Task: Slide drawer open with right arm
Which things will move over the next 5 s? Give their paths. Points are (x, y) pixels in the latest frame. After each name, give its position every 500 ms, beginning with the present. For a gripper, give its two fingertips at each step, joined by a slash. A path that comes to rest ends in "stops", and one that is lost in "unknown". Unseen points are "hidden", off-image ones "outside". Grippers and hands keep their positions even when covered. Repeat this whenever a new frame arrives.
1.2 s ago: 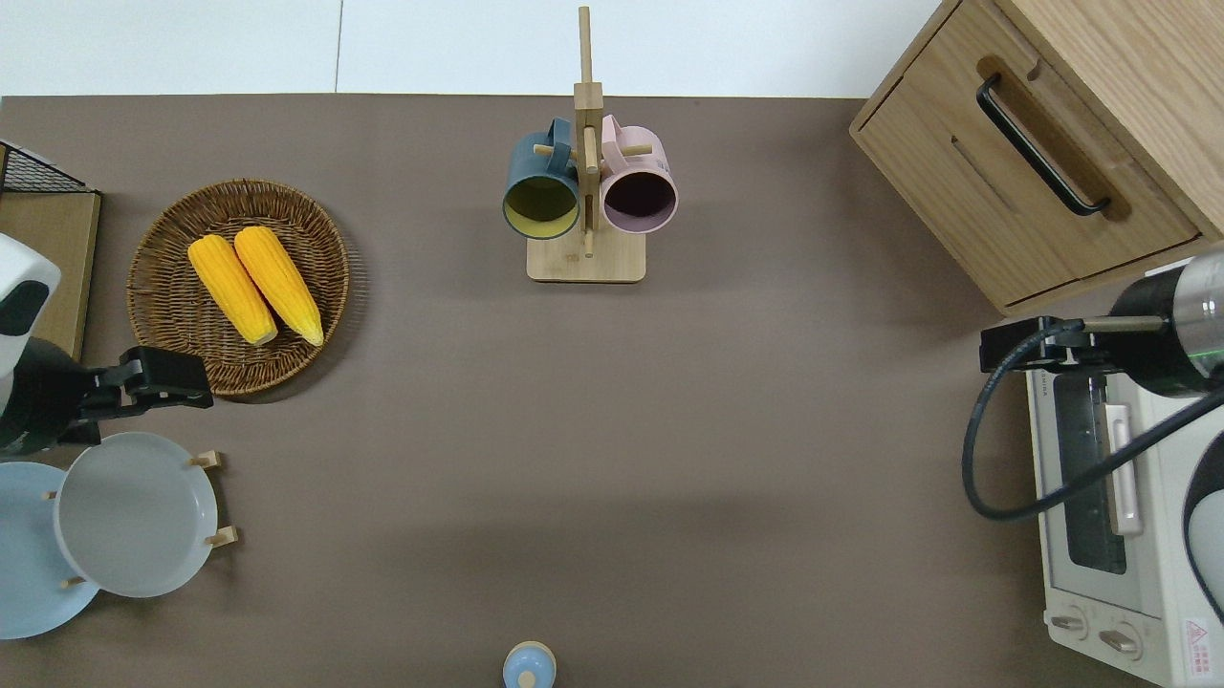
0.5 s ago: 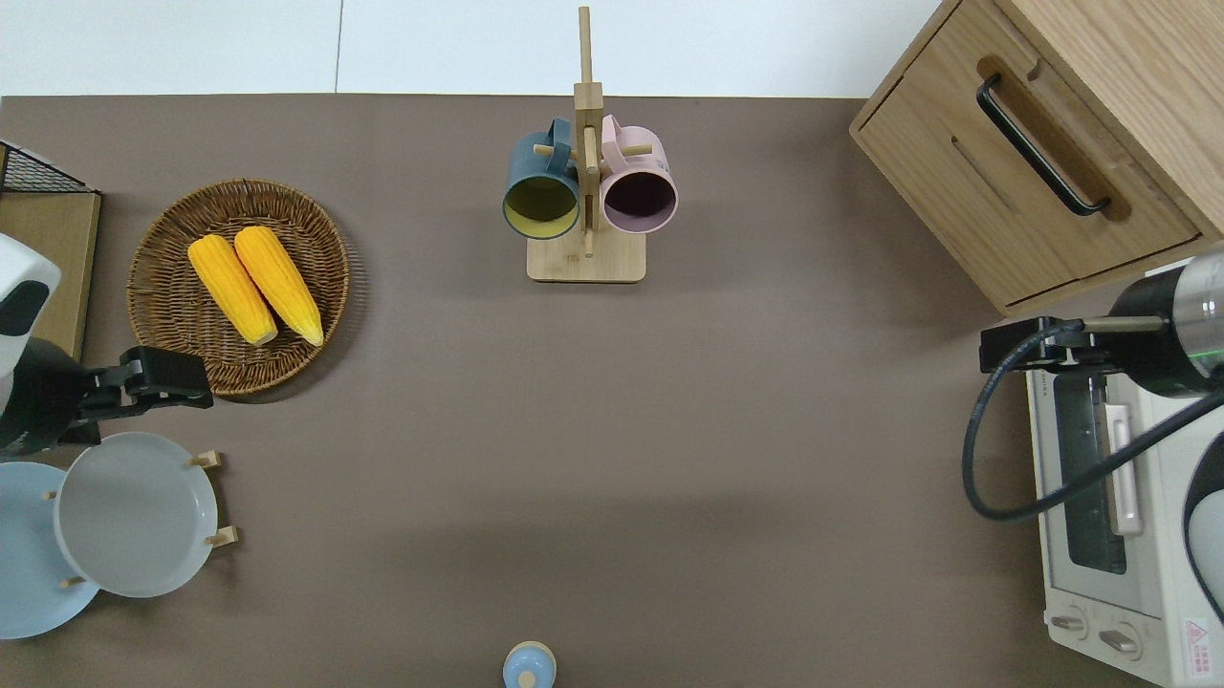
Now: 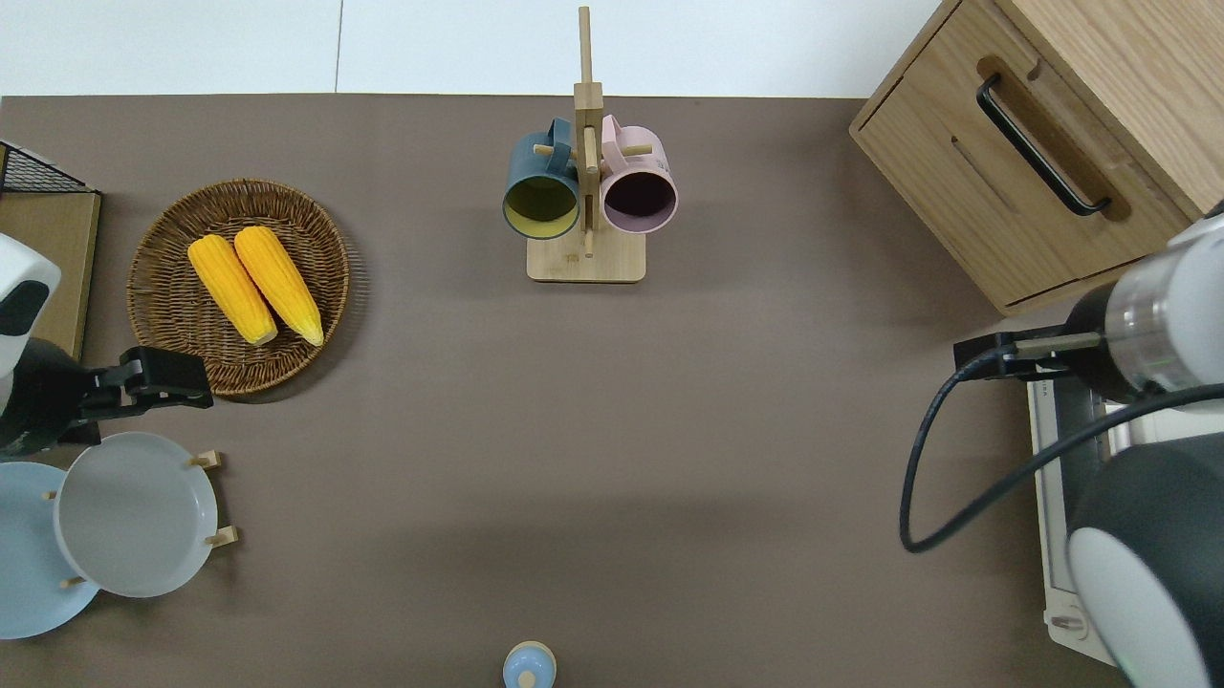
wooden drawer with black handle: (1144, 75) (1144, 75) (1144, 75) (1144, 75) (1144, 75) (1144, 75) (1144, 75) (1144, 75) (1144, 75) (1140, 76) (1120, 89)
right gripper: (956, 346)/(958, 375) (967, 319)/(971, 342) (977, 293)/(984, 309) (986, 268)/(995, 279) (976, 270)/(980, 280) (981, 269)/(977, 282) (1012, 230)/(1005, 244) (1041, 192)/(1031, 208) (1066, 172)/(1055, 188) (1075, 155)/(1066, 173) (1037, 173)/(1031, 191)

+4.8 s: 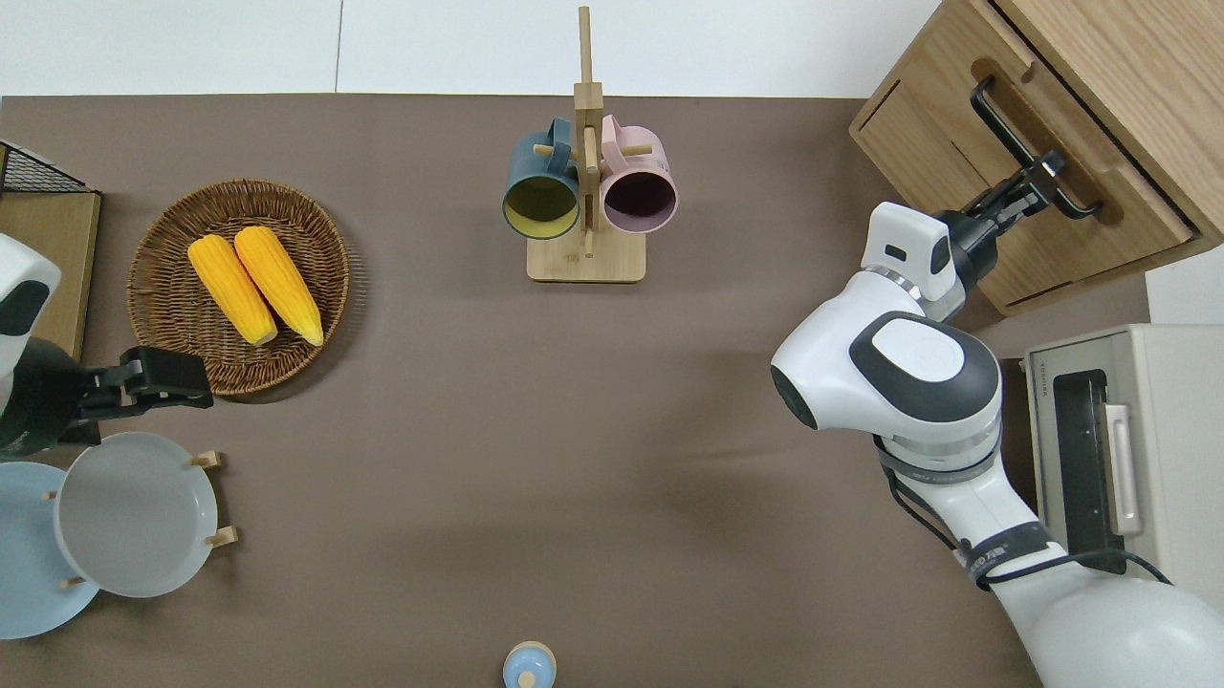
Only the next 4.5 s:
wooden drawer with black handle: (1136, 78) (1091, 108) (987, 183) (956, 209) stops
small green packet: hidden (1056, 170) (949, 248) (918, 275) stops
right gripper: (1056, 161)/(1050, 180) (1004, 195)/(999, 212) (889, 283)/(885, 298) (855, 312)/(851, 327) (840, 322)/(836, 337) (810, 351)/(808, 366) (807, 362)/(805, 378) (859, 361)/(859, 383) (935, 352)/(939, 379) (950, 330)/(952, 361)

